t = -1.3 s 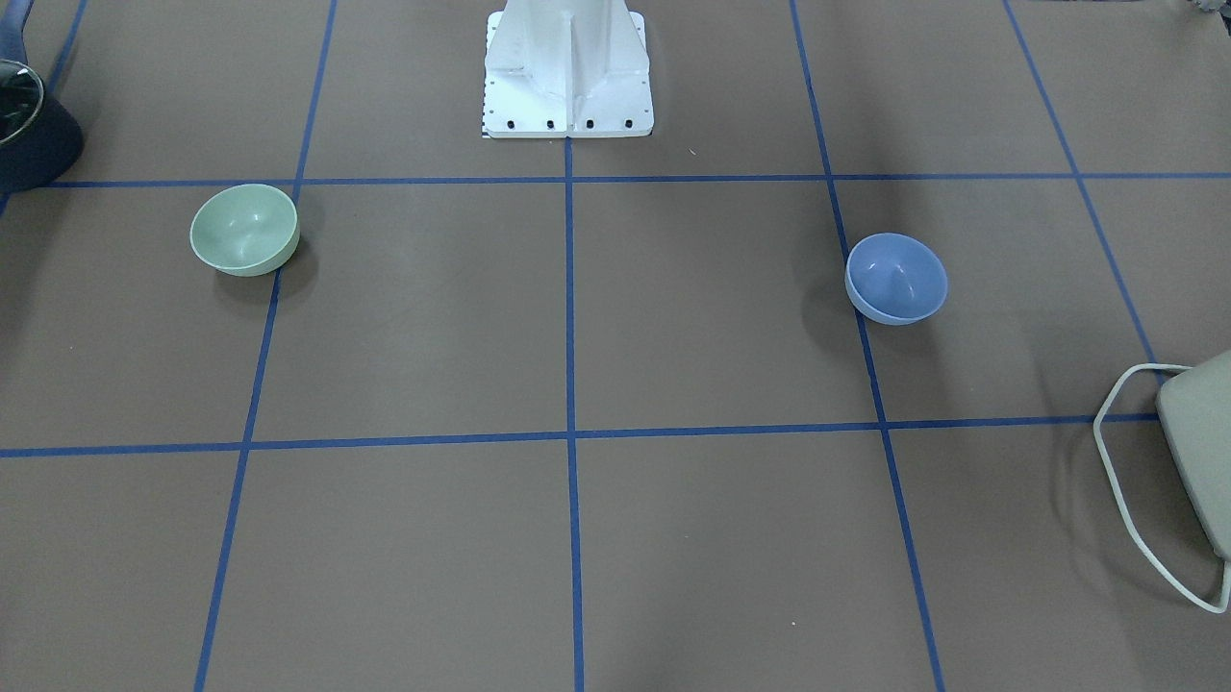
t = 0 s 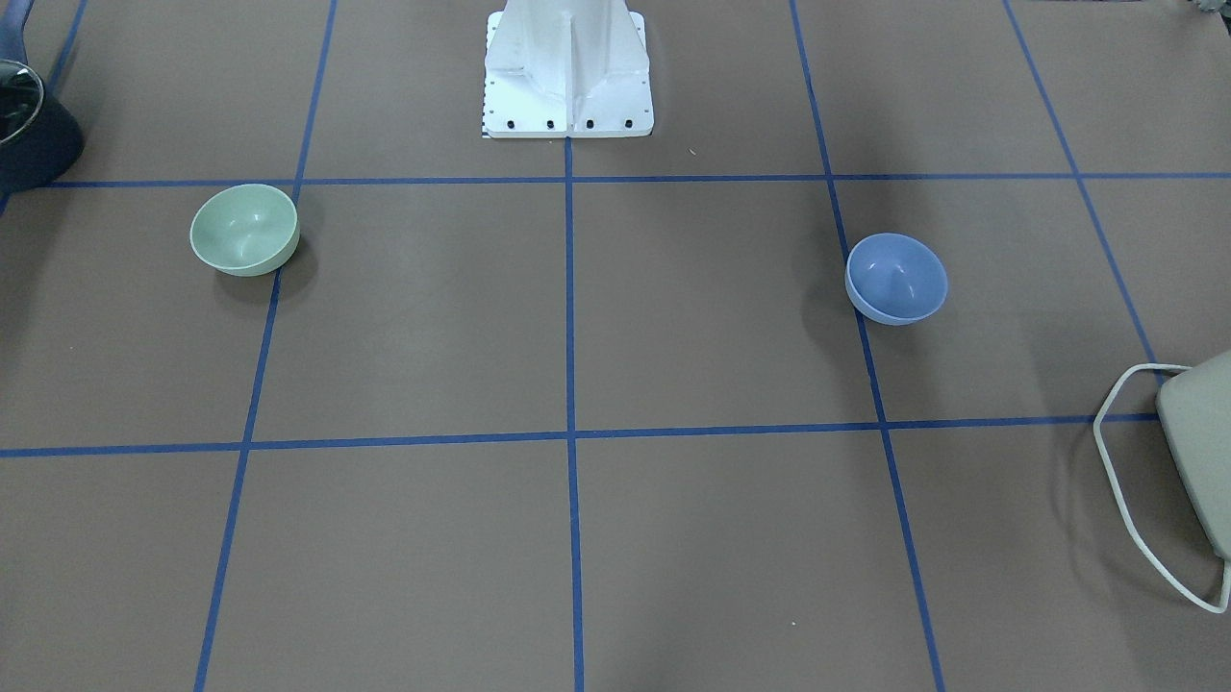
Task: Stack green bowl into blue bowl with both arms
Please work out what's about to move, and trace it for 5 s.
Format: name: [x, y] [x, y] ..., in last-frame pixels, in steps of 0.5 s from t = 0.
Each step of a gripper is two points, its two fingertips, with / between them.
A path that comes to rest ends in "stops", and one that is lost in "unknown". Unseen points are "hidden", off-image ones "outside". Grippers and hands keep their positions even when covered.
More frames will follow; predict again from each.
blue bowl: [896, 279] [896, 279] [896, 279] [896, 279] [896, 279] [896, 279] [895, 278] [880, 267] [781, 269] [648, 277] [597, 279]
robot's left gripper: outside outside outside [1185, 263]/[1117, 237] [1057, 278]/[995, 268] [1008, 282]/[948, 274] [963, 281]/[923, 274] [930, 281]/[927, 280] [873, 282]/[871, 281] [716, 291]/[713, 290] [620, 284]/[617, 283]

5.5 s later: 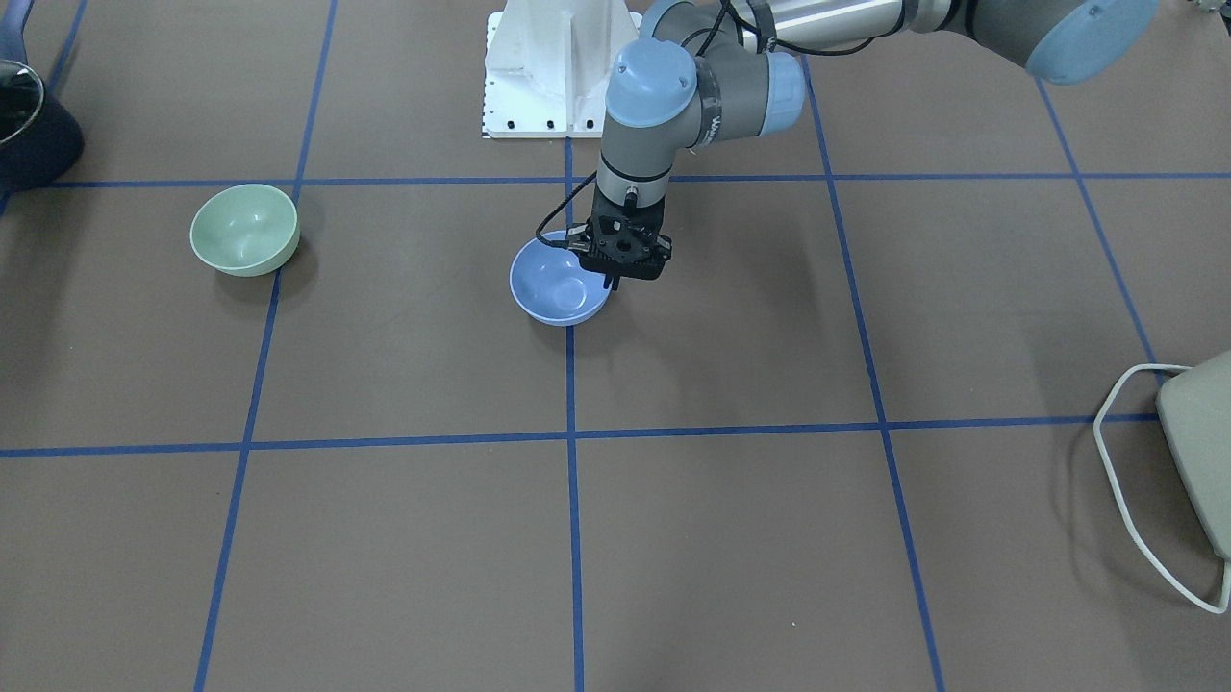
green bowl: [244, 229] [244, 229] [244, 229] [244, 229] [244, 229] [244, 229] [244, 229] [250, 227] [257, 225] [352, 240] [456, 257]
robot's left gripper: [612, 290]/[608, 290] [629, 291]/[593, 285] [780, 287]/[704, 270] [1112, 319]/[1018, 297] outside outside outside outside outside outside outside
robot's right gripper: outside outside outside [61, 254]/outside [152, 241]/[75, 248] [201, 231]/[128, 241] [214, 236]/[167, 244] [202, 240]/[193, 242] [207, 234]/[203, 235] [270, 242]/[266, 243] [439, 255]/[435, 255]

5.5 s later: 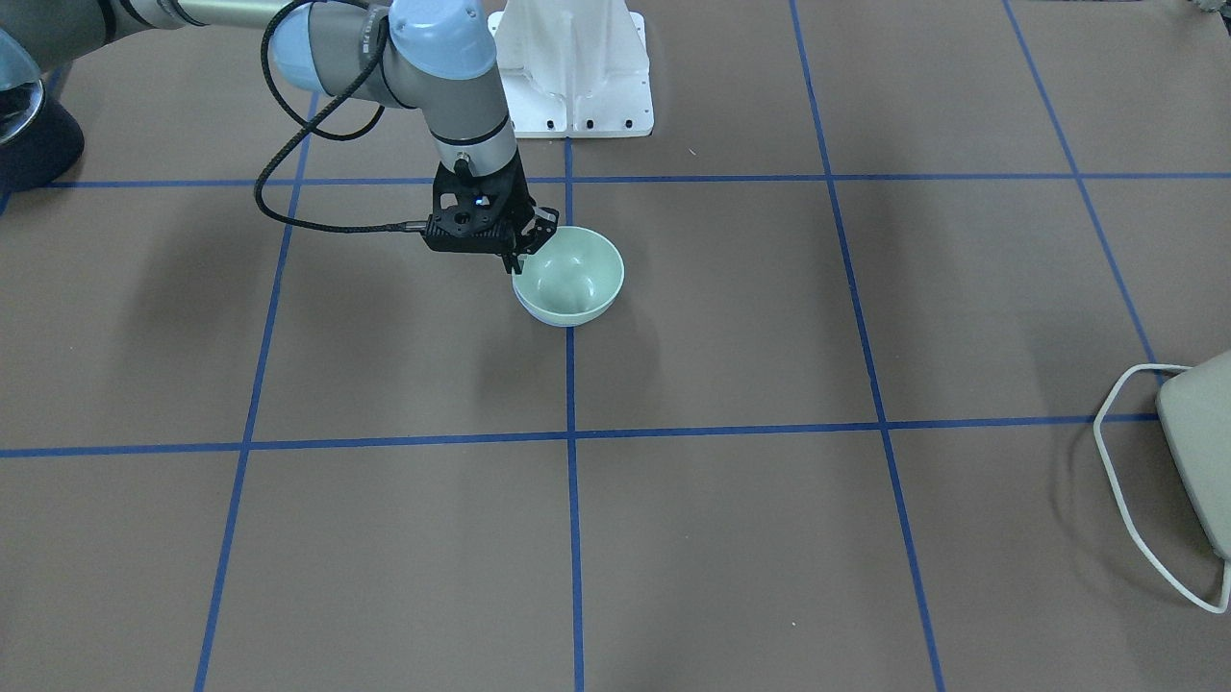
robot's right gripper: [514, 269]/[511, 269] [520, 260]/[516, 260] [515, 265]/[511, 264] [521, 270]/[513, 270] [491, 318]/[443, 315] [294, 395]/[207, 396] [6, 383]/outside outside outside stops

